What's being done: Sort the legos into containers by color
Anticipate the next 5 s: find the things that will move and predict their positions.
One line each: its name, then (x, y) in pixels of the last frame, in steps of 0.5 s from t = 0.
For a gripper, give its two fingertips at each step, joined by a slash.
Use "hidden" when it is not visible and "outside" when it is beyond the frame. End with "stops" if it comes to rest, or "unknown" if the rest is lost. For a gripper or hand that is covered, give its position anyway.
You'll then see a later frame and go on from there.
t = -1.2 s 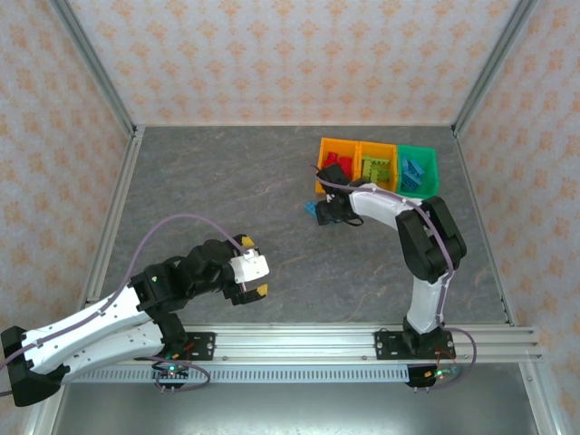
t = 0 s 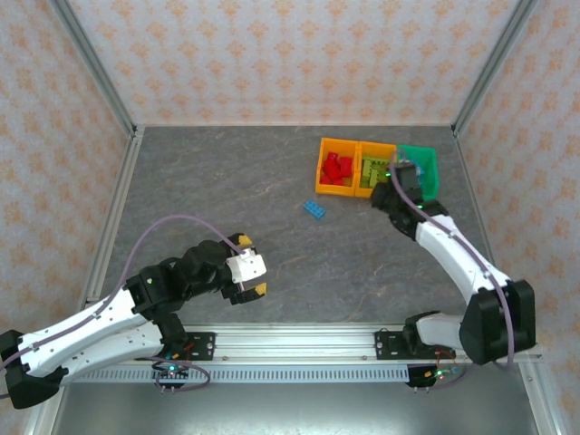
blue lego brick: (314, 209) (314, 209) (314, 209) (314, 209) (313, 209) (309, 209) hidden hidden hidden hidden (420, 168)
robot's left gripper: (251, 244)/(264, 281) (235, 229)/(257, 262) (229, 224)/(254, 254) (230, 223)/(255, 253) (230, 223)/(255, 254) (231, 224)/(256, 254) (231, 224)/(255, 255) (231, 224)/(256, 255) (231, 224)/(255, 255) (209, 211)/(242, 235) (161, 211)/(197, 211)
robot's right gripper: (378, 193)/(385, 196) (416, 159)/(428, 170) (359, 173)/(380, 180) (310, 216)/(332, 209) (317, 218)/(325, 215) (305, 210)/(330, 202) (300, 208)/(319, 204) (318, 212)/(333, 211) (412, 155)/(424, 165) (404, 155)/(430, 174) (407, 213)/(438, 226)

